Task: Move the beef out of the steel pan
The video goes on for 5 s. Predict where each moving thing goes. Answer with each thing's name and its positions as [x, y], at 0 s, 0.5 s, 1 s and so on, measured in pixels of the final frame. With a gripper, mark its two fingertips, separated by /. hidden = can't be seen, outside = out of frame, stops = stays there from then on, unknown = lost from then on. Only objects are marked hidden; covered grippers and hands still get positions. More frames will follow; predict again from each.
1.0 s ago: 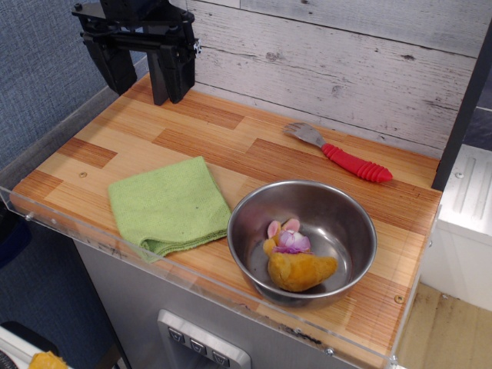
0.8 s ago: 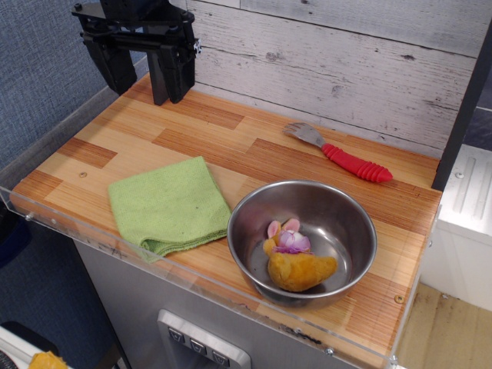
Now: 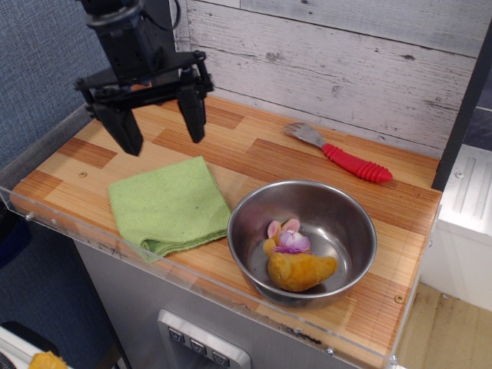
yellow and purple plush toy: [298, 259] [298, 259] [298, 259] [298, 259] [299, 261] [298, 263] [294, 265] [293, 246] [288, 194] [205, 144] [122, 118]
black robot gripper: [135, 154]/[198, 141] [203, 171]/[274, 162] [246, 213]/[321, 210] [254, 235]/[327, 235] [267, 258]/[337, 265] [267, 262]/[329, 270] [267, 267]/[316, 272] [264, 242]/[317, 249] [257, 191]/[311, 199] [173, 139]/[230, 144] [87, 115]/[146, 114]

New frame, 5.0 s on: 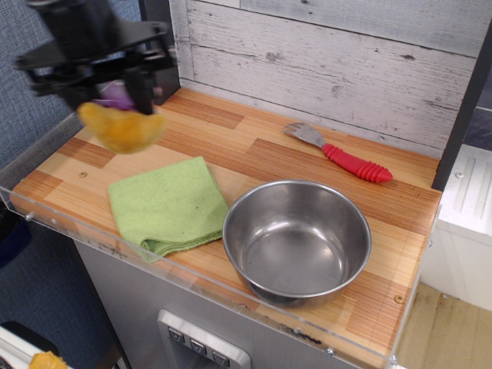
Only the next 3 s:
yellow and purple plush toy: [122, 118] [73, 127] [45, 143] [54, 157] [78, 168] stops
black robot gripper: [87, 115]/[146, 114] [41, 128]/[94, 121] [18, 145]/[65, 138] [29, 159]/[71, 152] [53, 175]/[93, 165] [47, 185]/[101, 165] [42, 165]/[99, 142]

